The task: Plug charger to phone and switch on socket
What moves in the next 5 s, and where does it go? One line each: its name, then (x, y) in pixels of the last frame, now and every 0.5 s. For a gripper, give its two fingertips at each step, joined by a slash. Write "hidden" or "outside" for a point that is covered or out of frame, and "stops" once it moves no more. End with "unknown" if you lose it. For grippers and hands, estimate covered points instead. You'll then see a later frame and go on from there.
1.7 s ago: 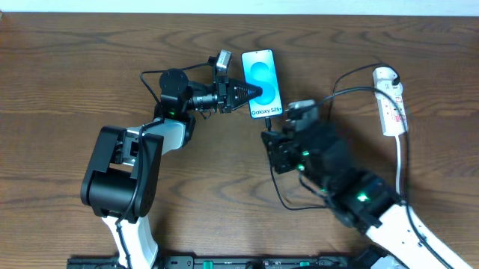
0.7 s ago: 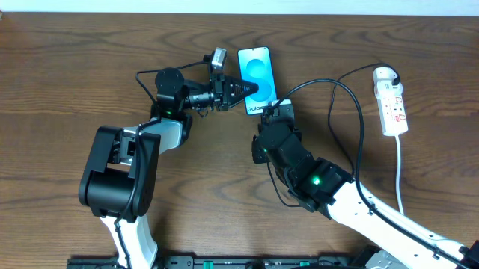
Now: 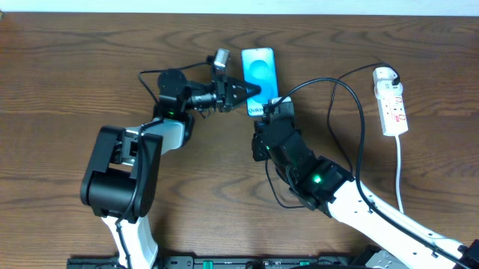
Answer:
blue-screen smartphone: (260, 82) (267, 94) (275, 106) (278, 116) (275, 122) (273, 120) (276, 120) stops
black charging cable: (326, 140) (329, 144) (332, 148) stops
robot's left gripper: (261, 89)/(261, 89) (264, 111)/(264, 111) (278, 119)/(279, 119) (277, 125)/(278, 124) (274, 128)/(280, 125) (269, 129)/(277, 125) (271, 129)/(281, 127) (272, 129)/(282, 128) (271, 128)/(281, 127) (270, 127)/(280, 127) (262, 120)/(273, 120)
robot's right gripper: (256, 123)/(266, 121) (325, 110)/(369, 116) (336, 112)/(379, 124) (336, 111)/(378, 124) (334, 111)/(375, 123) (328, 110)/(370, 122) stops

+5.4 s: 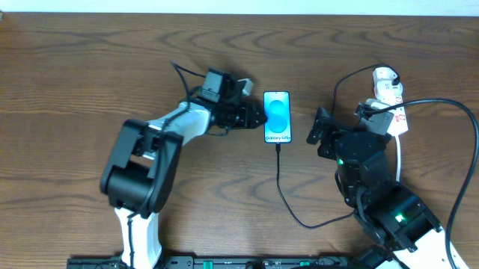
robot's left gripper: (250, 120)/(265, 119) (176, 102)/(200, 100) (105, 141)/(153, 134) (100, 159)/(149, 151) (100, 163)/(149, 155) (100, 163)/(149, 155) (99, 163)/(148, 156) (87, 177)/(137, 170) (84, 187)/(134, 179) (87, 217)/(137, 209) (85, 223)/(134, 213)
robot's right gripper: (320, 109)/(362, 120) (320, 124)/(345, 129) (398, 135)/(398, 135) (414, 95)/(414, 95) (405, 94)/(405, 94) (402, 96)/(402, 96) (401, 96)/(401, 96) (387, 100)/(387, 100) (378, 101)/(378, 101) (422, 84)/(422, 84) outside

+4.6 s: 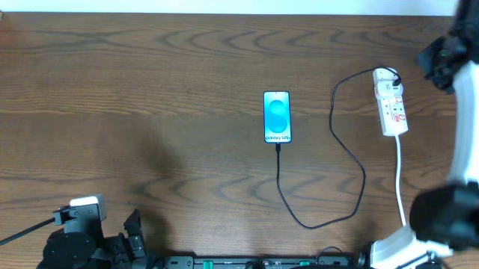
robot's left gripper: (87, 221)/(137, 213) (81, 226)/(131, 213) (68, 256)/(117, 239) (66, 262)/(115, 244) outside/(113, 249) (49, 260)/(98, 237) (65, 196)/(104, 174) (96, 169)/(127, 150) (104, 163)/(137, 149) (108, 161)/(145, 150) (108, 160)/(145, 150)
robot's right gripper: (438, 68)/(438, 68) outside outside outside outside outside outside outside outside outside outside

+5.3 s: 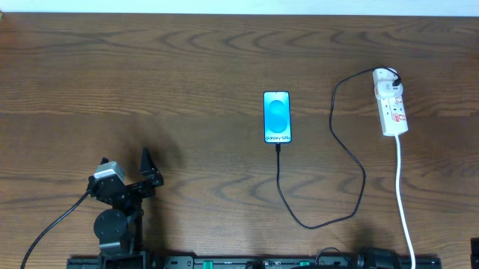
robot's right gripper: outside outside outside outside outside outside outside outside (398, 154)/(450, 153) (368, 143)/(407, 147) (369, 142)/(407, 147)

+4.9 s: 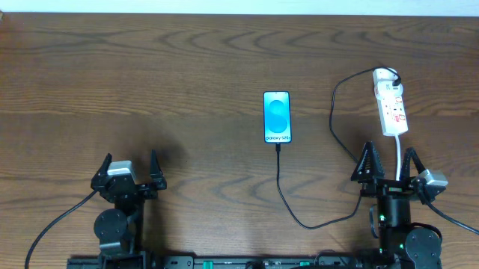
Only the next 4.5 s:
robot's right gripper: (370, 143)/(408, 147) (363, 142)/(398, 148) (353, 149)/(392, 154) (360, 149)/(400, 155) (356, 150)/(397, 153) stops

